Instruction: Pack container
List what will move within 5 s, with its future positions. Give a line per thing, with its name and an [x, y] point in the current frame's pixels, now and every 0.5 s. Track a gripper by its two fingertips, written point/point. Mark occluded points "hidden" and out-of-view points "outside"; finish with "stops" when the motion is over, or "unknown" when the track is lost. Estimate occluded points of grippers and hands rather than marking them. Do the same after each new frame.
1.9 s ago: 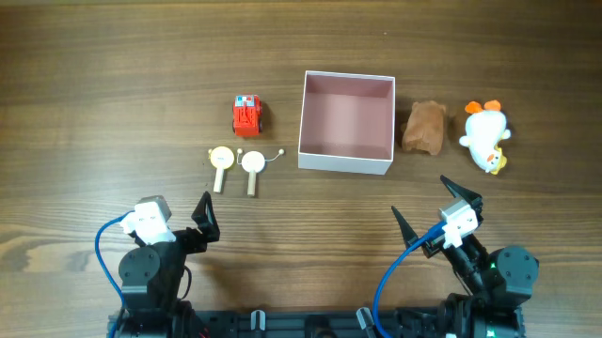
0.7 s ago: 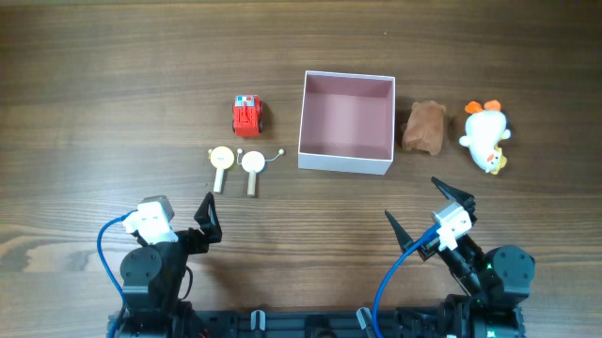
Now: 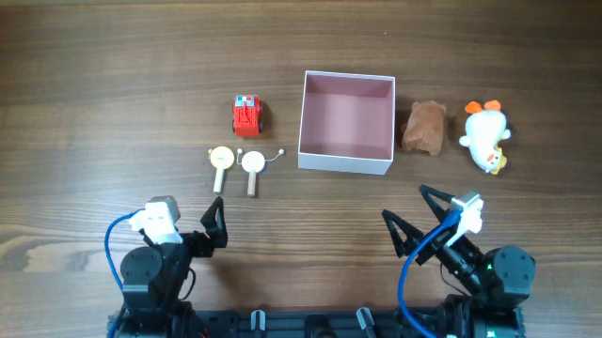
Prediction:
brown plush animal: [424, 128] [424, 128] [424, 128] [423, 129] [394, 105] [332, 109] hidden [325, 110] stops
white plush duck: [485, 135] [485, 135] [481, 134] [481, 134] hidden [481, 134] [481, 134] [481, 134] [481, 134] [479, 123] [374, 95]
robot's left gripper: [176, 202]/[219, 199] [160, 162]/[207, 150] [170, 151]/[214, 136] stops
robot's right gripper: [385, 211]/[419, 188] [412, 158]/[453, 161] [430, 102]/[474, 116] [407, 123]/[439, 133] [431, 96]/[446, 101] [326, 106]/[341, 108] [306, 104]/[342, 107] [437, 73]/[487, 91] [467, 123]/[506, 145] [469, 116]/[477, 121] [364, 95]/[373, 97]

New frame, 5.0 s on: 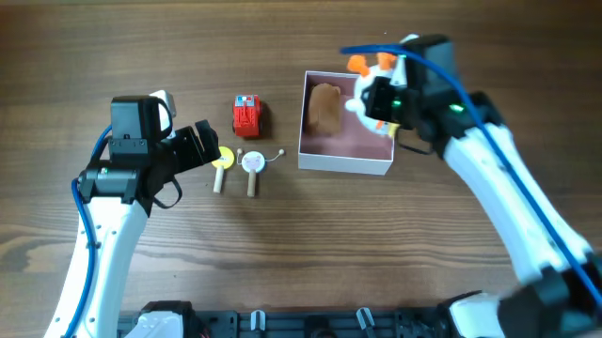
white plush duck: [374, 95] [367, 110] stops
red toy truck: [247, 115] [247, 115] [247, 115] [247, 115] [247, 115] [247, 115] [247, 115] [247, 115] [247, 115] [270, 97] [321, 106]
robot's left gripper: [170, 151]/[214, 137] [170, 151]/[214, 137] [170, 151]/[214, 137] [175, 153]/[218, 138] [178, 161]/[222, 146] [179, 162]/[222, 148] [183, 96]/[231, 86] [226, 108]/[268, 107] [234, 128]/[267, 129] [237, 131]/[261, 131] [346, 102]/[361, 127]
robot's right gripper: [364, 95]/[373, 97] [347, 112]/[372, 112] [355, 76]/[403, 71] [391, 92]/[402, 94] [363, 96]/[364, 96] [392, 73]/[404, 75] [465, 101]/[503, 130] stops

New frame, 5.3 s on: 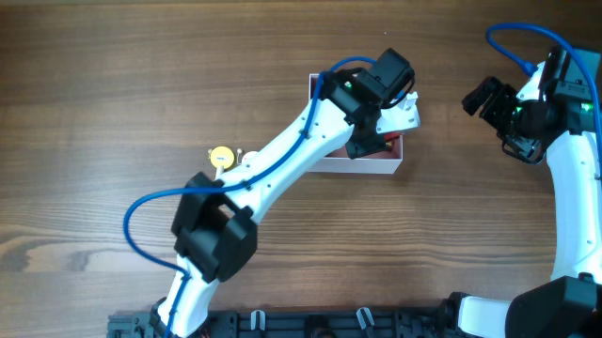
red toy truck: [377, 135] [368, 142] [360, 146] stops
white rattle drum: [254, 169] [254, 169] [254, 169] [254, 169] [253, 170] [251, 174] hidden hidden [351, 133] stops
robot's left gripper: [364, 121]/[370, 147] [359, 111]/[370, 152] [324, 128]/[346, 170] [241, 161]/[271, 162] [248, 186]/[264, 186] [251, 191]/[252, 191] [321, 121]/[322, 122] [344, 132]/[355, 142] [311, 128]/[329, 141] [207, 140]/[231, 139] [213, 182]/[233, 181]

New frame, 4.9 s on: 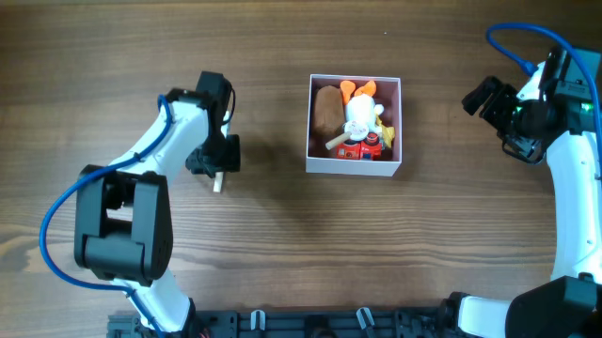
yellow rattle drum: [221, 165] [252, 140] [311, 94] [365, 107] [386, 115] stops
robot's left gripper: [212, 173]/[233, 172] [221, 187]/[223, 187] [289, 106]/[291, 106] [371, 134]/[373, 134] [373, 134]/[390, 136] [307, 95]/[355, 91] [135, 115]/[183, 89] [123, 116]/[170, 88] stops
robot's right gripper: [465, 100]/[503, 130] [465, 100]/[503, 130] [465, 100]/[503, 130] [465, 100]/[503, 130] [465, 100]/[503, 130] [465, 100]/[503, 130] [465, 100]/[503, 130] [465, 100]/[502, 130] [498, 105]/[555, 125] [442, 187]/[497, 185] [424, 201]/[473, 196]

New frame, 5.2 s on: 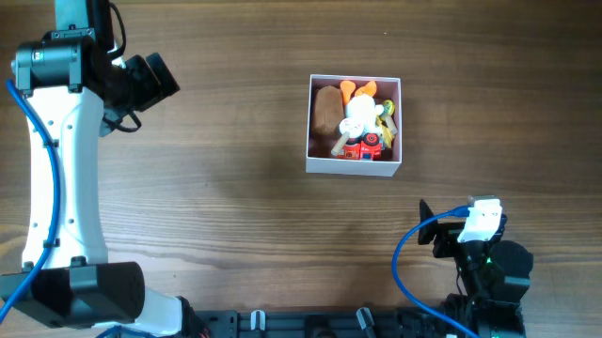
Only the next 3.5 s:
robot's left gripper: [123, 116]/[170, 88] [123, 116]/[170, 88] [110, 85]/[168, 69] [139, 181]/[191, 175] [154, 191]/[203, 187] stops

